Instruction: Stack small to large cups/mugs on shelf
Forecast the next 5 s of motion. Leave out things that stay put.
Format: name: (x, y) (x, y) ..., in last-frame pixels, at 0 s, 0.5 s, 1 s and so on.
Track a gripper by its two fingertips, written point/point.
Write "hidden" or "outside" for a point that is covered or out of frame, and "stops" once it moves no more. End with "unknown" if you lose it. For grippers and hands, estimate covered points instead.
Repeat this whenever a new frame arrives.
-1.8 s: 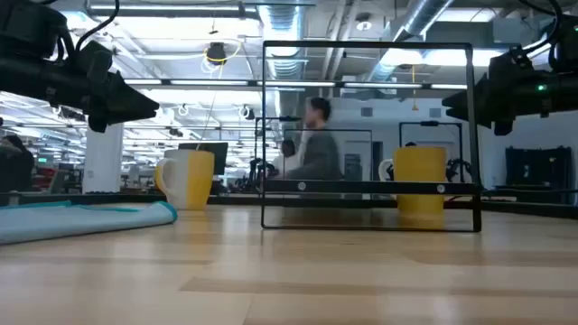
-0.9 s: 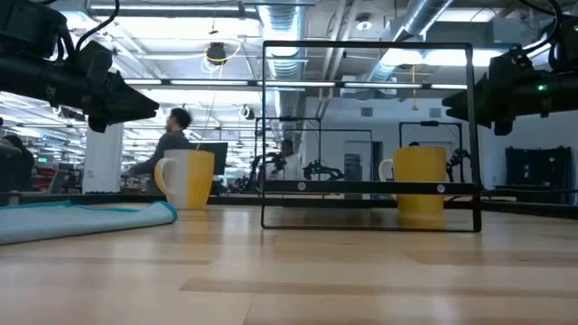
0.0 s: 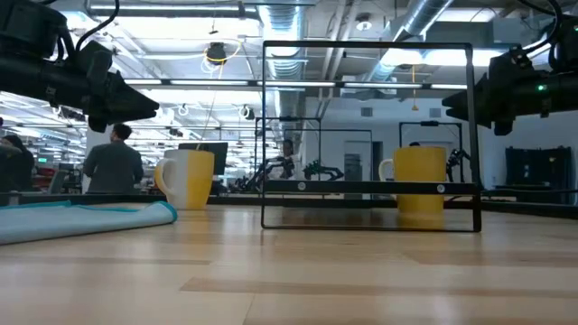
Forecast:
robot's left gripper: (156, 116)/(158, 110) (156, 116)/(158, 110) (156, 116)/(158, 110) (156, 116)/(158, 110) (151, 119)/(156, 114) (148, 119)/(154, 115) (148, 118)/(153, 114) (153, 83)/(157, 77) (157, 65)/(157, 54) (176, 23)/(173, 10) (204, 66)/(202, 53)

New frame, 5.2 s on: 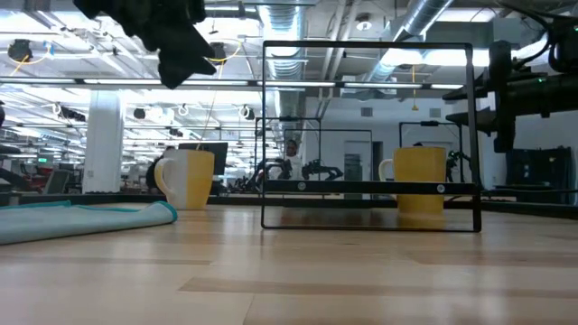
yellow mug with white handle: (418, 180) (418, 180) (418, 180) (418, 180) (418, 180) (418, 180) (418, 180) (418, 180) (418, 178) (419, 173) (405, 141)
robot's left gripper: (215, 73)/(213, 59) (248, 97)/(249, 86) (255, 102)/(256, 93) (255, 104)/(257, 96) (255, 105)/(257, 97) (252, 108)/(252, 101) (246, 115)/(245, 109) (246, 115)/(245, 109) (241, 120)/(239, 115) stops
robot's right gripper: (443, 98)/(446, 118) (443, 95)/(447, 112) (451, 71)/(456, 86) (449, 81)/(463, 97) (436, 112)/(449, 121) (440, 120)/(454, 128) (438, 142)/(454, 148) (432, 156)/(447, 160) (438, 164)/(445, 166) (440, 165)/(443, 165) (425, 129)/(428, 130)

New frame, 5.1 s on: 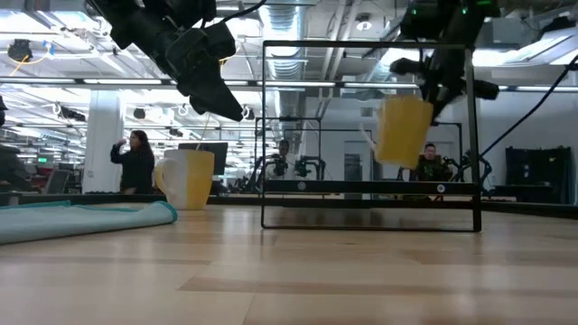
yellow mug with white handle: (400, 131) (369, 125) (341, 137) (332, 146) (328, 152) (330, 154) stops
robot's right gripper: (419, 121)/(422, 122) (385, 117)/(388, 117) (358, 130)/(360, 130) (349, 140)/(351, 141) (346, 141)/(349, 142) (345, 140)/(349, 142) (347, 141)/(352, 142) (347, 141)/(352, 142) (347, 141)/(352, 142) (341, 139)/(357, 143) (340, 136)/(357, 141)

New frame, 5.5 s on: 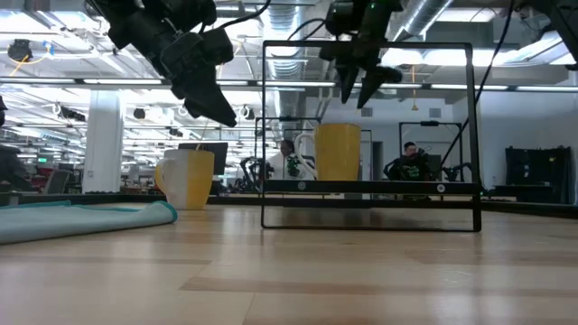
robot's left gripper: (234, 126)/(232, 121) (233, 127)/(231, 122) (255, 106)/(257, 100) (264, 81)/(270, 74) (219, 111)/(225, 110) (170, 127)/(178, 126) (148, 131)/(160, 130) (154, 147)/(165, 147) (157, 177)/(167, 180) (170, 168)/(180, 170) (173, 168)/(177, 169)
robot's right gripper: (343, 102)/(359, 107) (373, 46)/(386, 56) (398, 14)/(409, 22) (409, 31)/(417, 38) (421, 63)/(430, 73) stops

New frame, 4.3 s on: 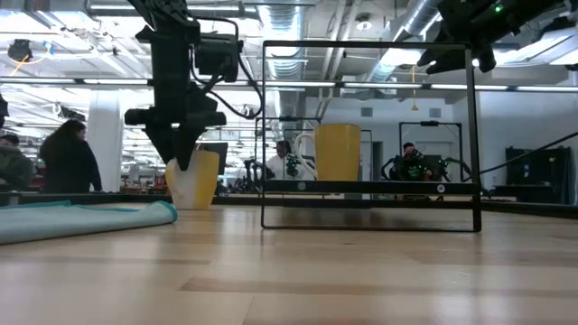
white and yellow two-tone mug: (193, 179) (196, 179) (206, 168) (254, 117) (302, 93) (337, 101) (343, 122) (337, 149) (344, 150) stops
robot's left gripper: (171, 168)/(182, 170) (172, 168)/(178, 169) (176, 167)/(179, 168) (232, 109)/(235, 107) (277, 83)/(279, 81) (306, 99)/(307, 97) (313, 119)/(312, 119) (305, 144)/(305, 144) (310, 145)/(310, 145) (304, 147)/(304, 146) (264, 152)/(262, 152)
robot's right gripper: (417, 64)/(427, 72) (417, 64)/(427, 72) (417, 65)/(427, 72) (417, 64)/(427, 72) (413, 72)/(424, 79) (412, 74)/(423, 81) stops

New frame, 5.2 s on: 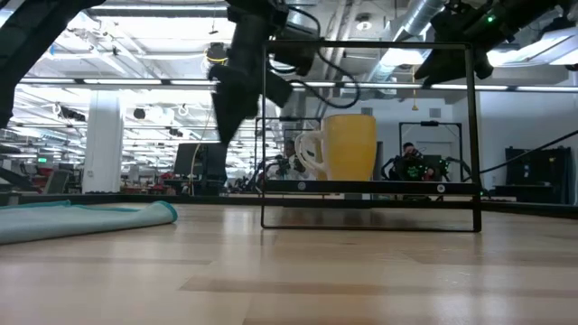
robot's left gripper: (223, 147)/(220, 146) (254, 86)/(255, 80) (271, 40)/(272, 31) (241, 28)/(241, 19) (233, 56)/(233, 48) (231, 64)/(230, 56) (229, 68)/(228, 61) (229, 68)/(228, 60) (229, 68)/(228, 60) (227, 72)/(226, 64) (226, 74)/(225, 67)
robot's right gripper: (414, 77)/(424, 83) (417, 81)/(427, 87) (417, 80)/(427, 86) (414, 49)/(416, 68) (492, 45)/(502, 73) outside outside outside outside outside outside

